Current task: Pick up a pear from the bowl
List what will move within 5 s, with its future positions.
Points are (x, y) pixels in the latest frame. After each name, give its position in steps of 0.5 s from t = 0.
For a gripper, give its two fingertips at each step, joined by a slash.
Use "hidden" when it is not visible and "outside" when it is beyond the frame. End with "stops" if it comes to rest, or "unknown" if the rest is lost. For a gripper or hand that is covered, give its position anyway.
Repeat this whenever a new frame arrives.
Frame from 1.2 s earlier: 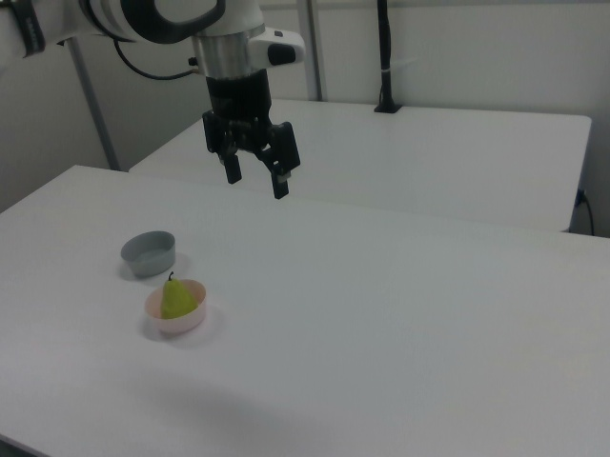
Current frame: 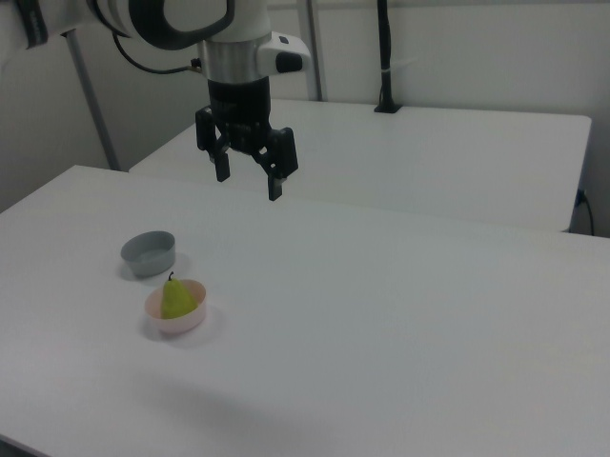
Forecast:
green pear: (177, 301) (177, 301) (177, 301) (177, 301) (177, 301) (177, 301) (177, 301) (175, 302) (172, 295) (168, 277) (209, 283)
gripper: (275, 197)/(227, 180) (231, 187)/(183, 176) (152, 172)/(103, 168) (154, 212)/(108, 209) (181, 254)/(137, 254) (198, 279)/(154, 281) (201, 300)/(159, 303) (194, 304)/(157, 307) (192, 305)/(161, 308) (185, 276)/(152, 280) (185, 250)/(151, 251)

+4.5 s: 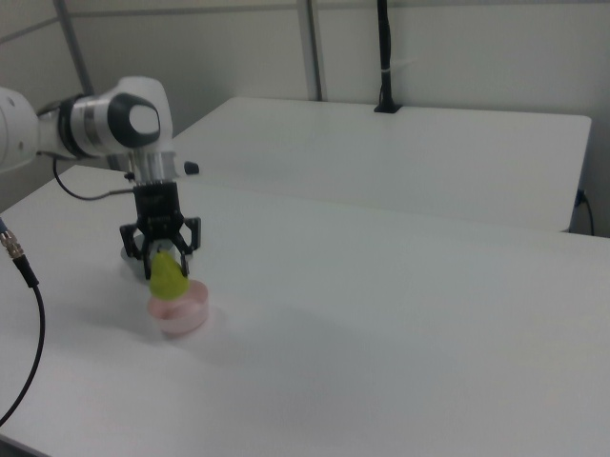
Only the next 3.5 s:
green pear: (168, 277) (209, 283) (251, 289) (280, 299) (286, 316) (289, 324) stops
gripper: (185, 276)/(153, 280) (185, 250)/(151, 251) (263, 262)/(228, 261) (302, 309)/(269, 307) (304, 323)/(271, 322) (313, 318)/(267, 316) (313, 262)/(268, 262) (294, 204)/(251, 201)

